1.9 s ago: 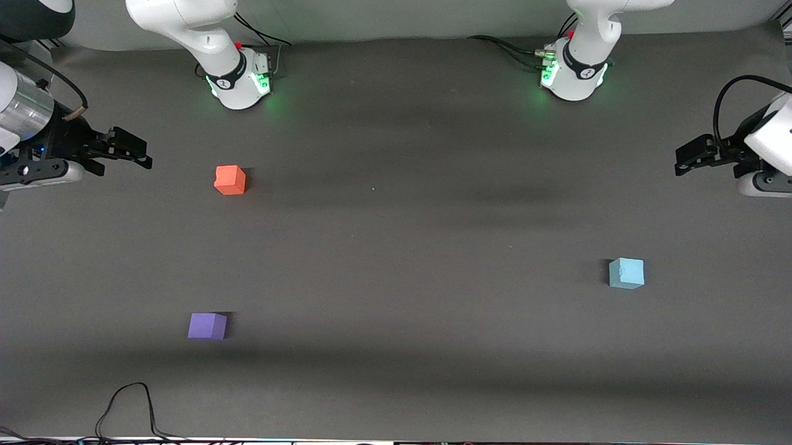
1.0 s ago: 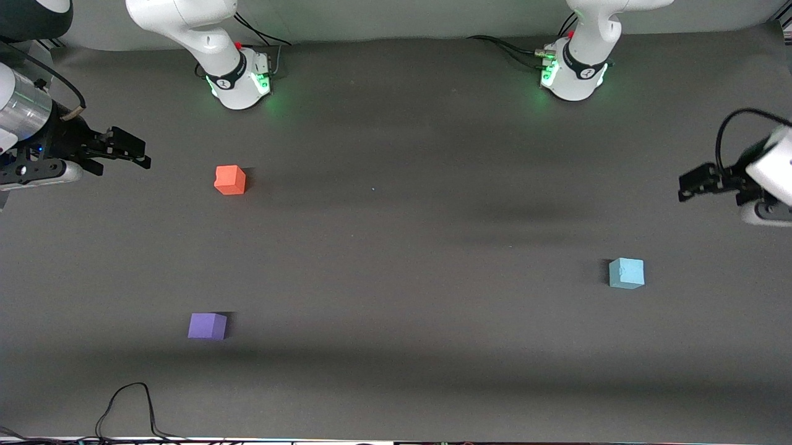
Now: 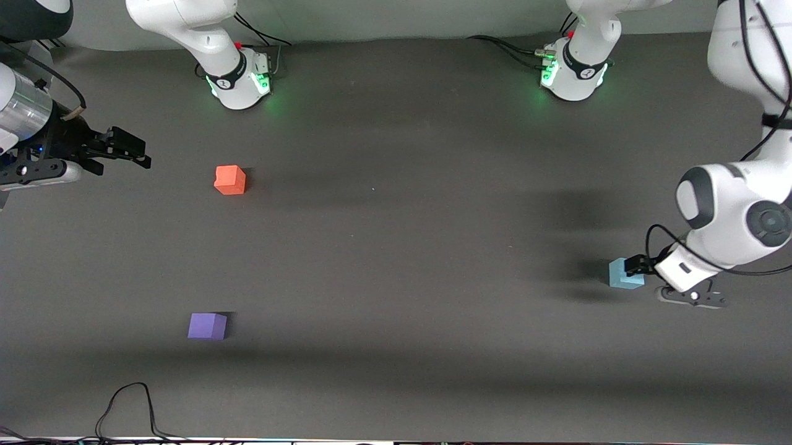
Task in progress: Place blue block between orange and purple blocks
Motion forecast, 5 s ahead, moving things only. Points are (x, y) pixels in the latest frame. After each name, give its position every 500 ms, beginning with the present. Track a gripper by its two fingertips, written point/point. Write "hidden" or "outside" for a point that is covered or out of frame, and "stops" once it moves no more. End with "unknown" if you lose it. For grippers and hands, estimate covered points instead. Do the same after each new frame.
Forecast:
light blue block: (626, 273) (626, 273) (627, 273) (645, 269) (634, 236) hidden (385, 206) (382, 212) (381, 214) hidden (381, 214)
robot's left gripper: (629, 274)/(667, 279) (606, 276)/(640, 281) (612, 276)/(632, 279) (638, 272)/(660, 275) (616, 239)/(641, 241) (461, 213)/(485, 211) (373, 210)/(393, 209) (369, 217)/(388, 216) (368, 220)/(393, 218) (377, 227)/(412, 223) (524, 252)/(565, 250)

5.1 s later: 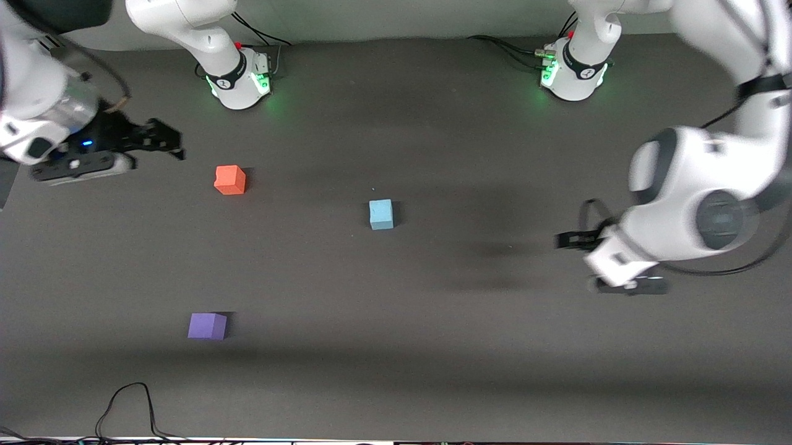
light blue block: (381, 214) (381, 214) (381, 214) (381, 214) (381, 214) (381, 214) (381, 214) (366, 204) (303, 201) (214, 209) (126, 217)
robot's left gripper: (559, 245)/(600, 245) (650, 209)/(698, 213) (670, 192)/(723, 195) (683, 189)/(738, 191) (684, 184)/(739, 186) (684, 177)/(739, 179) stops
robot's right gripper: (134, 164)/(178, 156) (277, 102)/(323, 97) (346, 103)/(390, 101) (364, 155)/(400, 151) (362, 193)/(394, 190) (361, 212)/(392, 210) (367, 215)/(390, 214) (367, 211)/(386, 210) (281, 175)/(308, 172) (185, 192)/(211, 190) (112, 211)/(136, 211)

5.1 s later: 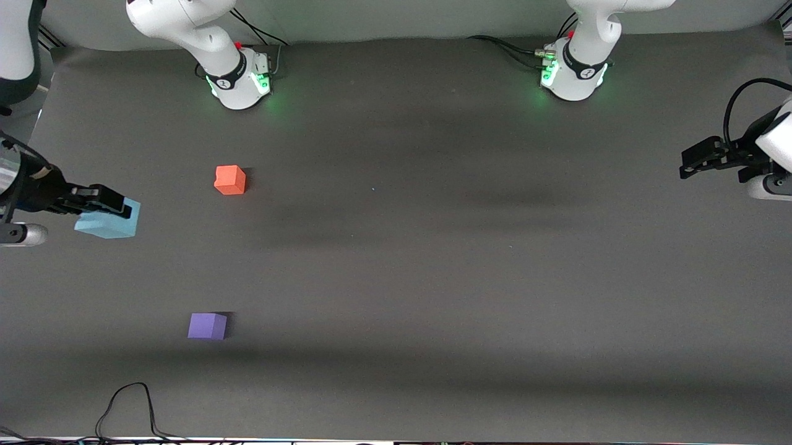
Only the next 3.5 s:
light blue block: (108, 219) (119, 225) (172, 237) (201, 254) (213, 261) stops
robot's right gripper: (106, 213)/(129, 213) (115, 219)/(136, 219) (169, 232)/(187, 232) (196, 254)/(213, 254) (203, 258)/(225, 259) (182, 245)/(214, 245) (129, 209)/(168, 206) (103, 171)/(145, 164)

